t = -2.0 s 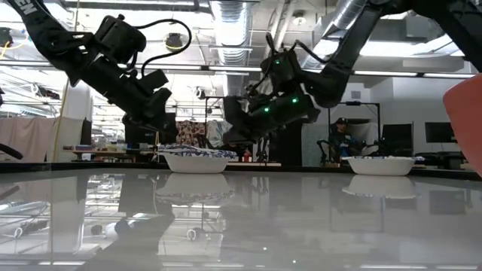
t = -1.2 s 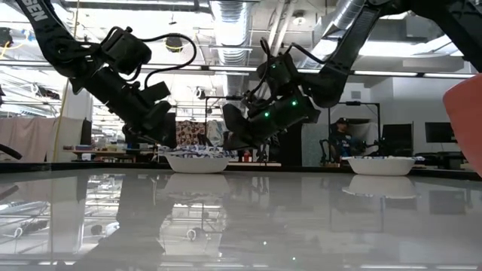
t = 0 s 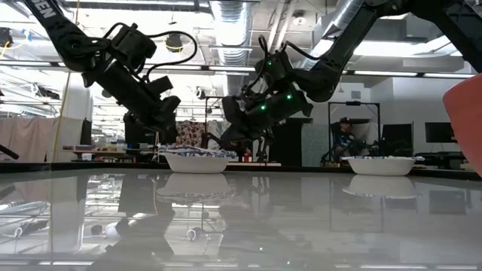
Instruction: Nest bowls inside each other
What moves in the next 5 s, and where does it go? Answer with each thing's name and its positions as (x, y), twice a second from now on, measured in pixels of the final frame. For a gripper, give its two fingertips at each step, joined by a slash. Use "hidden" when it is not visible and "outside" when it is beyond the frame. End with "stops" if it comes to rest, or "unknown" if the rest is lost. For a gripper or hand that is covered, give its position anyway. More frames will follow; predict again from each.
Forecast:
robot's left gripper: (177, 134)/(177, 134) (174, 153)/(174, 153) (177, 148)/(177, 148) (185, 125)/(185, 125) (181, 86)/(181, 86) (177, 90)/(177, 90) (176, 93)/(176, 93) (176, 93)/(176, 93) (173, 98)/(174, 97) stops
robot's right gripper: (221, 138)/(222, 138) (224, 144)/(225, 145) (231, 152)/(231, 152) (227, 130)/(227, 131) (251, 91)/(254, 93) (312, 93)/(314, 94) (365, 108)/(368, 107) (369, 132)/(378, 126) (372, 149)/(380, 142) (361, 149)/(369, 142) (367, 172)/(371, 162)

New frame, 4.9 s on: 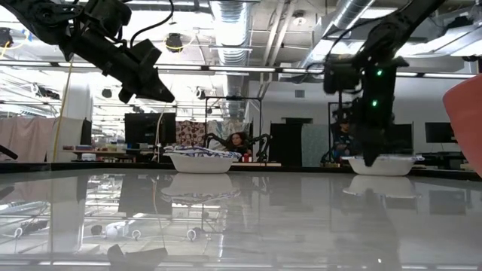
blue-patterned paper bowl: (381, 165) (383, 166) (383, 166) (383, 166) (382, 164) (381, 164) (380, 165) (380, 165) (379, 162) (369, 151) (355, 136)
robot's right gripper: (367, 166)/(372, 158) (358, 172)/(363, 162) (346, 154)/(352, 144) (366, 171)/(370, 159) (369, 174)/(372, 164) (369, 171)/(371, 166) (369, 169)/(370, 166) (369, 167)/(369, 167) (372, 167)/(372, 166) (355, 149)/(355, 149) (344, 135)/(344, 134)

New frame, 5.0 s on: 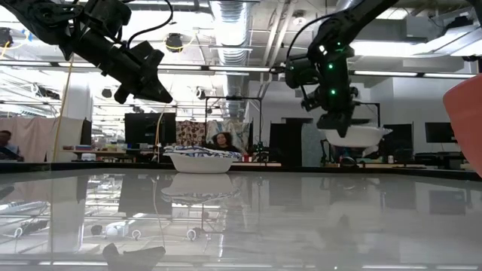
blue-patterned paper bowl: (355, 136) (344, 131) (332, 128) (317, 126) (301, 121) (283, 117) (266, 114) (251, 110) (239, 104) (230, 96) (217, 109)
robot's left gripper: (170, 100)/(171, 99) (170, 100)/(171, 99) (170, 101)/(171, 100) (169, 103)/(169, 102) (168, 104)/(169, 103) (168, 104)/(169, 104) (168, 104)/(169, 104) (168, 104)/(169, 104) (167, 105)/(168, 104) (168, 104)/(169, 103) (158, 86)/(158, 86)
robot's right gripper: (344, 135)/(344, 134) (337, 129)/(337, 129) (325, 128)/(325, 127) (316, 126)/(316, 126) (300, 122)/(300, 122) (277, 114)/(276, 113) (268, 114)/(268, 113) (260, 112)/(259, 111) (249, 105)/(248, 104) (242, 100)/(242, 99) (231, 109)/(230, 108)

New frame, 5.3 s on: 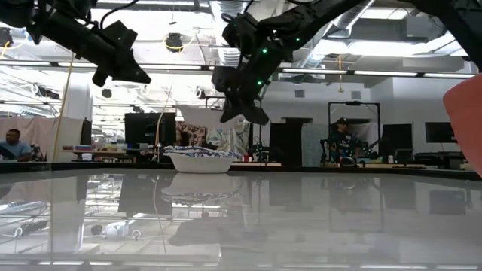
blue-patterned paper bowl: (209, 117) (211, 121) (209, 121) (205, 131) (205, 134) (204, 137) (203, 143) (202, 149) (204, 150) (207, 146) (204, 143)
robot's left gripper: (150, 81)/(150, 81) (146, 77)/(146, 77) (147, 76)/(147, 76) (141, 66)/(141, 66) (131, 60)/(131, 60) stops
robot's right gripper: (221, 120)/(221, 120) (220, 124)/(219, 123) (216, 127)/(216, 126) (213, 135)/(213, 134) (214, 137)/(214, 137) (213, 139)/(213, 139) (217, 152)/(216, 151) (213, 154)/(213, 154) (214, 156)/(213, 156) (213, 155)/(211, 151) (206, 134)/(205, 131)

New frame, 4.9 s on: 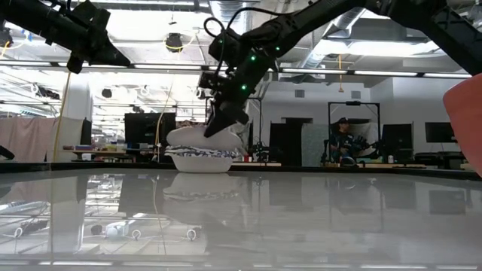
blue-patterned paper bowl: (204, 139) (203, 156) stops
robot's left gripper: (130, 64)/(130, 64) (129, 65)/(129, 65) (130, 65)/(130, 65) (136, 51)/(136, 51) (138, 46)/(138, 46) (137, 48)/(137, 48) (136, 54)/(136, 54) (135, 56)/(135, 56) (135, 57)/(135, 57) (134, 59)/(134, 59) (134, 60)/(134, 60)
robot's right gripper: (205, 135)/(204, 132) (195, 124)/(196, 125) (206, 101)/(206, 102) (256, 77)/(256, 77) (326, 71)/(326, 72) (443, 84)/(443, 85) outside outside outside outside outside

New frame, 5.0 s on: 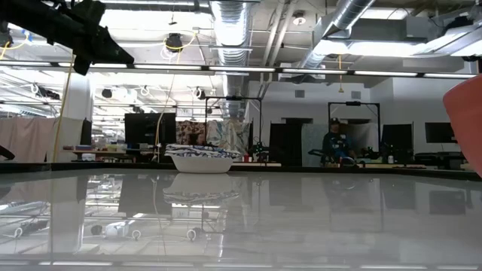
robot's right gripper: outside outside outside outside outside outside outside outside outside outside (440, 74)/(439, 75)

